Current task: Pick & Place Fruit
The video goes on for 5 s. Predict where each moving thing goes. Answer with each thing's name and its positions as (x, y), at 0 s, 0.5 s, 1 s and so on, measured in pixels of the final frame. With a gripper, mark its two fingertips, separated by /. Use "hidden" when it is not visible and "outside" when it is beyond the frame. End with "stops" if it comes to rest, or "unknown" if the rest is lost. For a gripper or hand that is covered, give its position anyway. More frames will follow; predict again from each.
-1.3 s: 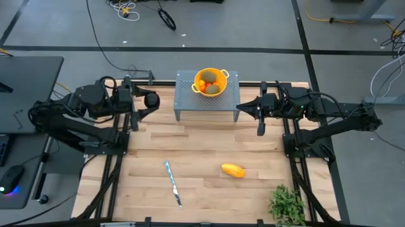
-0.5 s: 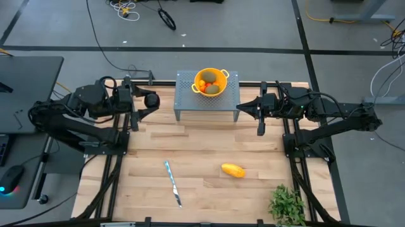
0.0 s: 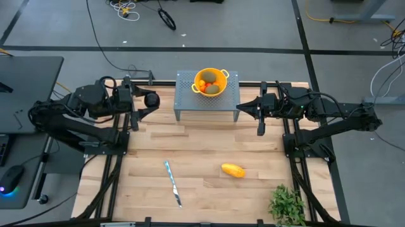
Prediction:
dark avocado: (152, 100) (155, 96) (159, 91) (163, 87) (173, 87) (177, 84) (179, 80) (179, 76) (182, 73) (196, 76) (198, 72)
robot's left gripper: (156, 92)/(159, 106) (159, 90)/(162, 104) (165, 83)/(168, 96) (165, 80)/(168, 93) (175, 79)/(177, 92) (184, 81)/(185, 94) (184, 76)/(186, 89) (182, 69)/(184, 82) (184, 67)/(187, 79) (201, 70)/(203, 81) (201, 69)/(203, 80)

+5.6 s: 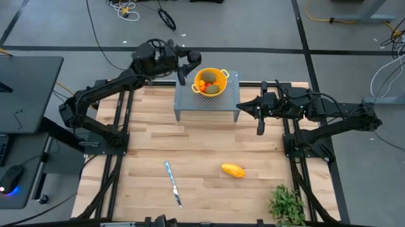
dark avocado: (194, 57) (199, 59) (202, 62) (205, 66) (205, 70) (208, 78) (206, 78) (205, 81) (203, 83) stops
robot's left gripper: (196, 51)/(200, 62) (198, 51)/(201, 62) (206, 60)/(209, 69) (207, 61)/(210, 71) (207, 65)/(210, 75) (210, 72)/(213, 81) (208, 74)/(211, 83) stops

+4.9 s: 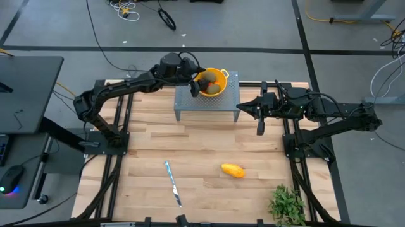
robot's left gripper: (205, 70)/(210, 82) (208, 78)/(210, 85) (212, 92)/(213, 97) (215, 100)/(215, 103) (214, 100)/(214, 100) (202, 105)/(202, 106) (193, 114)/(193, 115) (188, 114)/(188, 114) (180, 120)/(180, 121) (180, 122)/(180, 123) (177, 125)/(177, 125)
robot's right gripper: (237, 106)/(237, 106) (237, 105)/(237, 105) (237, 105)/(237, 105) (237, 105)/(237, 105) (237, 105)/(237, 105) (237, 109)/(237, 109) (237, 114)/(237, 114) (231, 139)/(231, 139) (226, 156)/(226, 156) (224, 168)/(224, 168) (225, 169)/(225, 169)

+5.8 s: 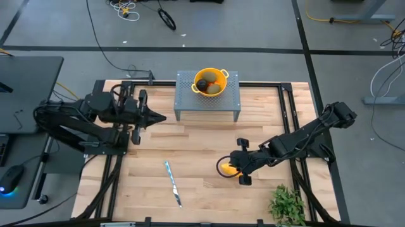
robot's right gripper: (230, 166)/(230, 163) (229, 167)/(229, 153) (229, 168)/(230, 150) (230, 172)/(231, 156) (228, 179)/(229, 162) (230, 179)/(230, 163) (233, 178)/(233, 162) (232, 179)/(233, 162) stops

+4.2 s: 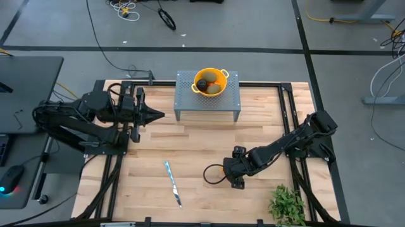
yellow mango: (233, 170) hidden hidden hidden hidden hidden hidden (237, 166) (235, 162) (226, 149) (231, 134)
robot's right gripper: (231, 178)/(232, 162) (231, 180)/(232, 165) (231, 180)/(232, 165) (232, 179)/(232, 167) (232, 179)/(233, 168) (232, 179)/(233, 168) (233, 179)/(233, 169) (232, 173)/(233, 162) (230, 169)/(231, 159) (223, 156)/(224, 145) (222, 149)/(223, 139)

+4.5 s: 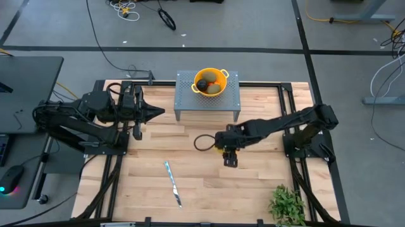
yellow mango: (226, 149) (231, 134) (237, 119) (241, 105) (242, 98) (243, 92) (252, 85) (257, 81) (252, 82) (243, 83) (237, 79)
robot's right gripper: (223, 156)/(224, 145) (222, 149)/(223, 139) (229, 127)/(231, 115) (237, 115)/(241, 104) (236, 114)/(240, 103) (235, 100)/(240, 90) (245, 92)/(250, 81) (253, 88)/(258, 78) (249, 88)/(255, 79) (235, 91)/(241, 81) (233, 88)/(238, 79)

